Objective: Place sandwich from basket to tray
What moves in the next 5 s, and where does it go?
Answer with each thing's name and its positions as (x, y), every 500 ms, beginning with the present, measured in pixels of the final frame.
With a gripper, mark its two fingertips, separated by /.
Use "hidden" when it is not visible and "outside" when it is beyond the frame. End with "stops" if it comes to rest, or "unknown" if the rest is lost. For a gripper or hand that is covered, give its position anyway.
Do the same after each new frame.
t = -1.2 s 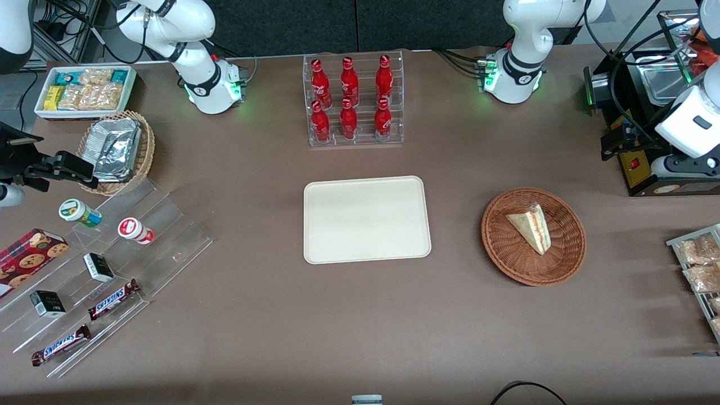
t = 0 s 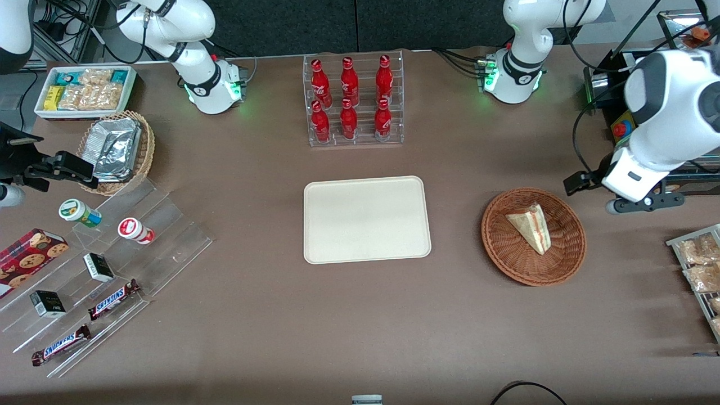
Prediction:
triangular sandwich: (531, 227) (531, 227) (531, 227) (531, 227) (531, 227) (531, 227) (531, 227) (531, 228) (483, 226) (427, 224) (380, 220)
gripper: (569, 192)/(607, 187) (542, 209)/(574, 198) (531, 211)/(561, 200) (525, 218)/(552, 205) (522, 226)/(547, 210) (522, 224)/(538, 213) (527, 219)/(533, 214) (530, 216)/(534, 214) (489, 211)/(495, 210) (425, 205)/(430, 205) (375, 202)/(380, 201)

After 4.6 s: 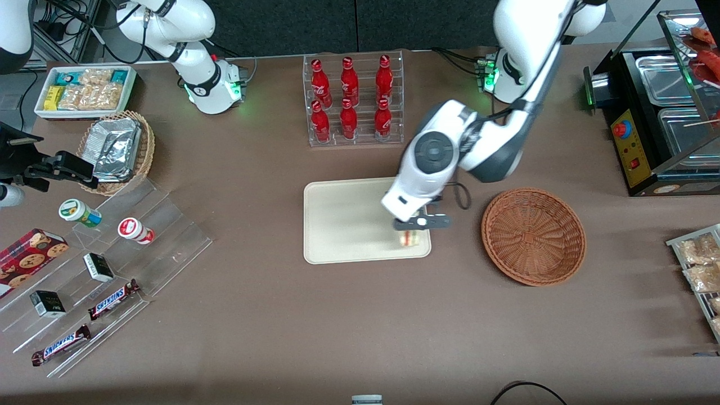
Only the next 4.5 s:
triangular sandwich: (408, 223) (368, 219) stops
gripper: (409, 206)/(414, 205) (367, 202)/(372, 202) (363, 204)/(368, 204) (361, 204)/(367, 204) (350, 206)/(375, 205) (347, 210)/(377, 208) (372, 209)/(406, 206) (440, 222)/(478, 219) (510, 215)/(550, 216) (561, 198)/(603, 197)

